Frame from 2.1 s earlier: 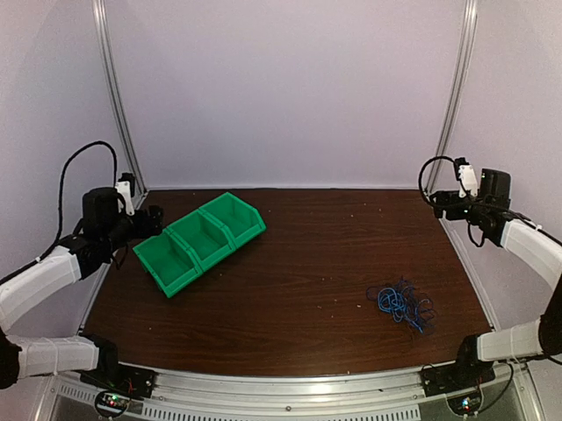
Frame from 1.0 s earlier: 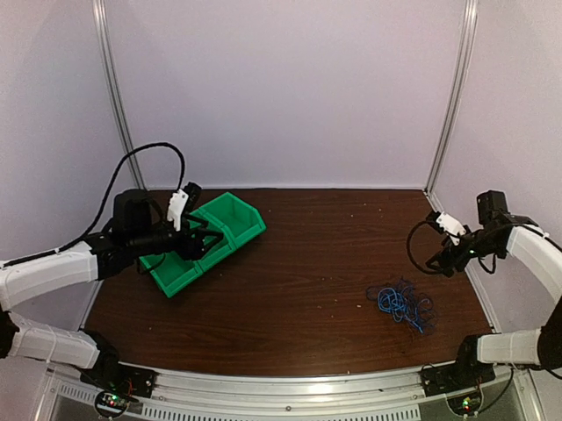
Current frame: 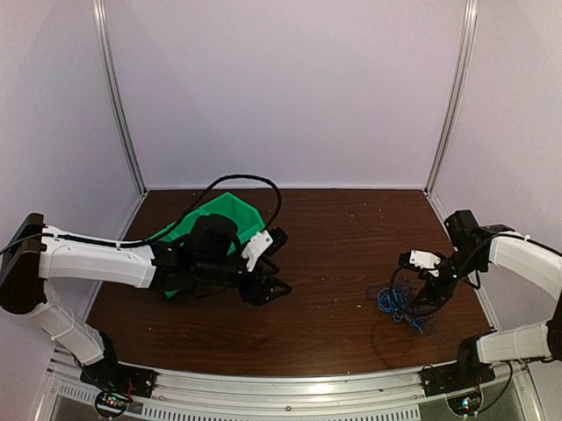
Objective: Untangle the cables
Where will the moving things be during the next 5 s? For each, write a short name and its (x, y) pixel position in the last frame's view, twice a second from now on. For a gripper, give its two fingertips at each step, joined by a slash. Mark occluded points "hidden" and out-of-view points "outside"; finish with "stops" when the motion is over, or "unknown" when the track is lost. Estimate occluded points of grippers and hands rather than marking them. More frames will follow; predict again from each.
bright blue cable: (396, 305) (393, 305) (346, 316) (317, 323) stops
thin dark blue cable: (414, 306) (413, 306) (371, 317) (345, 324) (345, 326) (346, 326) (346, 326) (347, 322) (349, 311) (346, 296) (343, 288)
thin dark blue cable: (400, 298) (397, 299) (349, 308) (320, 313) stops
thin black cable: (409, 310) (407, 311) (360, 323) (331, 331) stops
robot's left gripper: (279, 271)/(291, 289) (283, 263)/(297, 281) (258, 271)/(274, 286) (262, 270)/(277, 288) (312, 267)/(323, 286) (321, 288)/(329, 306) (322, 291)/(330, 307) (322, 291)/(331, 307) (320, 290)/(328, 306) (328, 266)/(338, 284) (333, 240)/(345, 256)
robot's right gripper: (414, 303)/(419, 278) (402, 305)/(405, 288) (342, 314)/(340, 304) (349, 301)/(345, 276) (394, 310)/(394, 293) (392, 319)/(392, 304) (384, 318)/(385, 305) (380, 313)/(380, 308) (372, 274)/(372, 274) (366, 240)/(366, 240) (358, 216)/(358, 215)

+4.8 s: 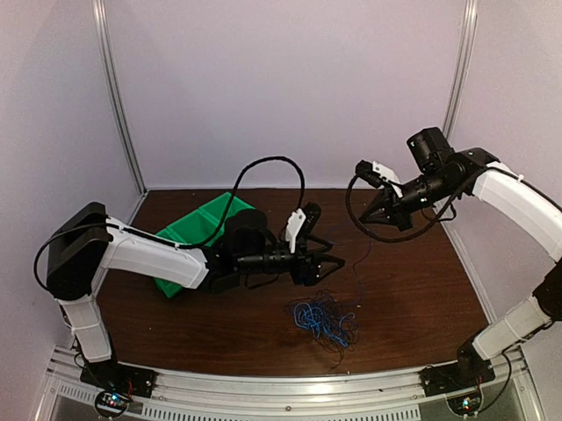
thin dark blue cable: (343, 289) (342, 286) (342, 288) (341, 291) (341, 290) (339, 281) (340, 266) (342, 251) (345, 221) (357, 181) (377, 161)
robot's left gripper: (332, 247)/(344, 263) (334, 232)/(346, 244) (335, 233)/(339, 236) (338, 232)/(338, 232) (335, 220)/(335, 220) (323, 228)/(331, 234) (339, 271)/(349, 283) (353, 278)/(360, 286) (357, 287)/(361, 292) (346, 294)/(350, 298) (345, 294)/(349, 297)
robot's right gripper: (361, 221)/(361, 221) (356, 215)/(356, 215) (353, 227)/(353, 227) (350, 240)/(351, 226) (353, 248)/(354, 243) (350, 220)/(350, 220) (349, 193)/(350, 193) (349, 189)/(349, 188) (352, 123)/(352, 122) (372, 64)/(372, 64) (407, 32)/(407, 32)

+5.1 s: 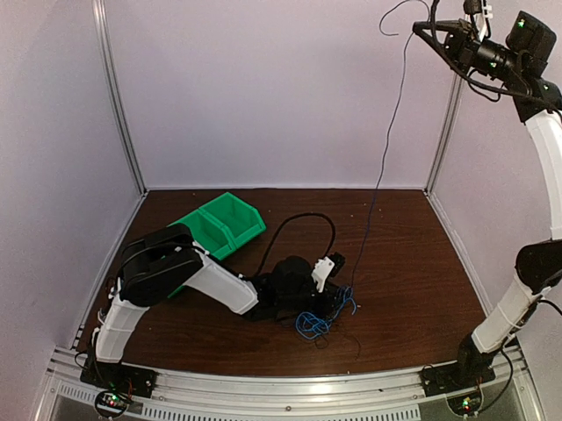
bright blue cable: (321, 318) (321, 318) (320, 319) (315, 325) (315, 325) (314, 326) (311, 328) (310, 328) (310, 327) stops
thin dark blue cable: (380, 159) (395, 152) (406, 154) (401, 202) (394, 281) (387, 284) (385, 285) (385, 285) (385, 285) (377, 272) (364, 236)
thin dark blue cable: (312, 307) (312, 307) (310, 308) (304, 312) (304, 312) (303, 313) (299, 316) stops
robot's left gripper: (345, 294)/(349, 297) (344, 294)/(348, 298) (343, 293)/(348, 298) (334, 291)/(338, 294) (332, 290)/(338, 296) (328, 284)/(335, 291) (306, 301)/(313, 308) (304, 297)/(311, 303) stops
robot's right gripper: (414, 27)/(414, 27) (443, 8)/(443, 8) (461, 5)/(461, 5) (426, 165)/(426, 164) (424, 241)/(429, 232) (391, 270)/(393, 258) (362, 303)/(359, 289) (348, 310)/(345, 296) (346, 307)/(345, 304) (346, 272)/(346, 272) (356, 200)/(356, 200)

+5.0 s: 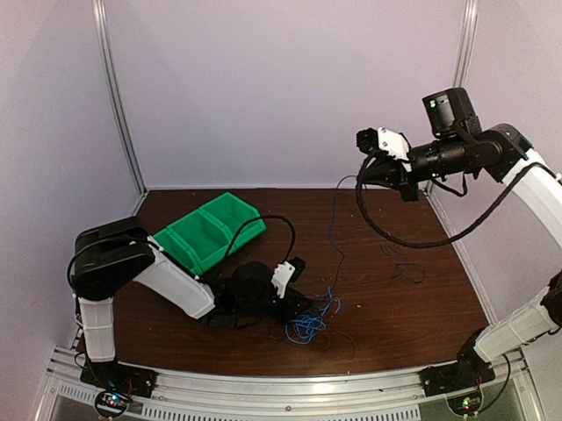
thin dark blue cable: (363, 233) (365, 172) (352, 165) (357, 213) (347, 192) (345, 193) (344, 194) (335, 199) (305, 210) (272, 203) (232, 200)
robot's left gripper: (304, 297)/(311, 303) (305, 297)/(312, 303) (304, 295)/(312, 302) (306, 259)/(318, 270) (327, 238)/(343, 251) (346, 231)/(362, 239) (351, 237)/(358, 239) (358, 234)/(358, 234) (325, 179)/(325, 179) (278, 144)/(278, 144) (226, 99)/(226, 99)
robot's right gripper: (360, 180)/(360, 180) (386, 85)/(386, 85) (370, 105)/(371, 105) (363, 159)/(363, 159) (358, 143)/(358, 143) (355, 148)/(355, 148) (355, 149)/(355, 149) (355, 149)/(355, 148) (370, 156)/(379, 149) (375, 215)/(382, 207) (373, 226)/(380, 216)

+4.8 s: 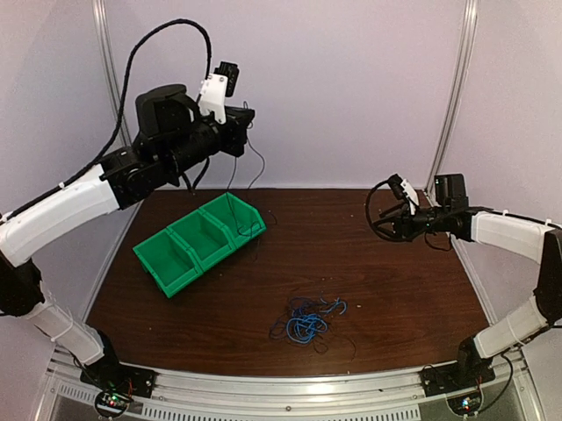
thin dark blue cable: (249, 195) (199, 210) (168, 225) (159, 234) (157, 243) (162, 252) (163, 256) stops
robot's left gripper: (252, 114)/(252, 114) (193, 98)/(193, 98) (169, 145)/(169, 145) (141, 157)/(141, 157) (156, 185)/(156, 185) (169, 202)/(169, 202) (170, 240)/(170, 240) (170, 250)/(170, 250) (165, 260)/(165, 260) (166, 263)/(166, 263) (164, 261)/(175, 258)
robot's right gripper: (374, 225)/(380, 216) (373, 226)/(380, 216) (373, 227)/(380, 217) (373, 227)/(380, 218) (373, 229)/(379, 219) (373, 230)/(379, 220) (372, 233)/(378, 224) (372, 235)/(378, 226) (371, 238)/(377, 229) stops

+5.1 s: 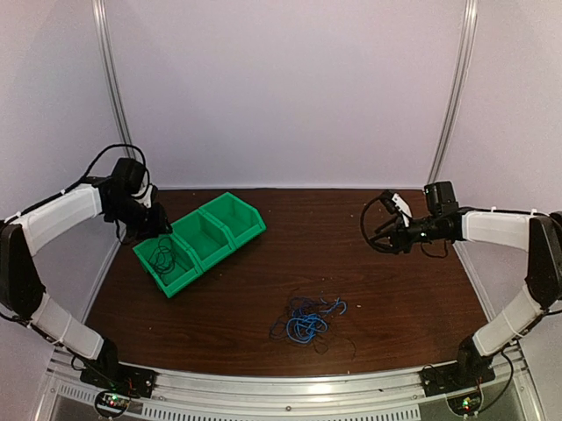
bright blue cable: (310, 325) (310, 325) (310, 325) (310, 325) (310, 325) (310, 325) (308, 325) (309, 320) (320, 306) (337, 292) (348, 285)
thin dark blue cable: (299, 316) (299, 316) (299, 316) (299, 316) (299, 316) (298, 316) (298, 316) (297, 311) (286, 284) (243, 233) (177, 183)
thin black cable: (323, 331) (323, 331) (323, 331) (323, 331) (323, 331) (323, 331) (322, 331) (320, 327) (323, 314) (329, 302) (335, 298)
robot's left gripper: (158, 235)/(172, 231) (163, 227)/(176, 226) (243, 234)/(253, 241) (264, 295)/(270, 301) (268, 317)/(273, 320) (277, 316)/(281, 318) (283, 319)/(285, 320) (283, 314)/(283, 314) (258, 269)/(258, 269) (214, 192)/(214, 192) (155, 124)/(155, 124)
robot's right gripper: (370, 242)/(376, 233) (370, 243)/(375, 234) (367, 242)/(370, 233) (343, 276)/(343, 261) (317, 322)/(311, 301) (309, 324)/(304, 302) (306, 325)/(302, 305) (305, 328)/(303, 311) (318, 308)/(319, 293) (345, 292)/(348, 279) (354, 289)/(358, 277)

